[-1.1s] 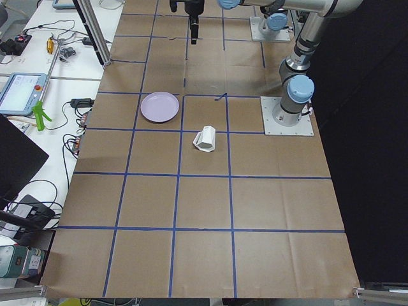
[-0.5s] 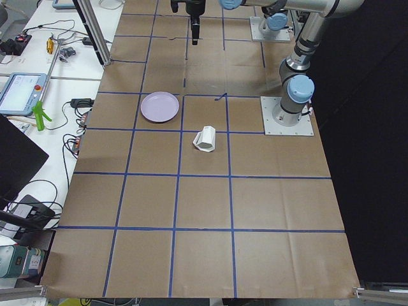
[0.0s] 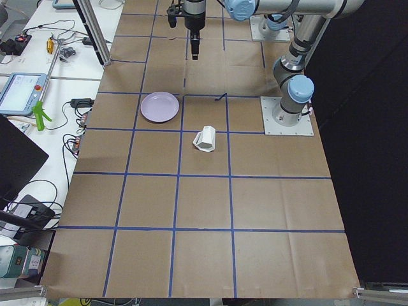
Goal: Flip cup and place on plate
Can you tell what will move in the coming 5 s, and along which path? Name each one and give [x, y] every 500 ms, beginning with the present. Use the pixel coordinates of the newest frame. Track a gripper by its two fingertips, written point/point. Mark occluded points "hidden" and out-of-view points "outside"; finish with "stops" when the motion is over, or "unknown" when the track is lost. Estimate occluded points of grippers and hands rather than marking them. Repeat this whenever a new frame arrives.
white faceted cup: [205, 139] [205, 139] [205, 139] [205, 139] hidden hidden hidden hidden [187, 114] [170, 104] [161, 96]
black robot gripper: [195, 60]/[195, 54] [200, 93]/[197, 89] [198, 119]/[197, 112] [195, 144]/[197, 135] [196, 157]/[199, 148] [199, 154]/[202, 146] [199, 147]/[201, 140] [192, 132]/[194, 128] [184, 117]/[186, 115] [171, 98]/[174, 97] [165, 89]/[167, 88]

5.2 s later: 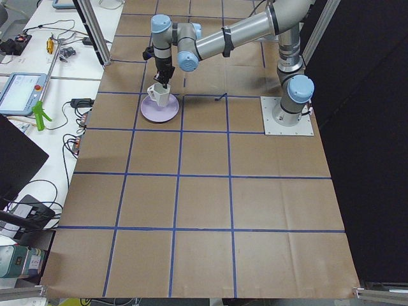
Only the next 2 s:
black robot gripper: [164, 88]/[166, 87] [166, 92]/[168, 91] [164, 95]/[170, 91] [166, 86]/[175, 77] [174, 65]/[182, 53]

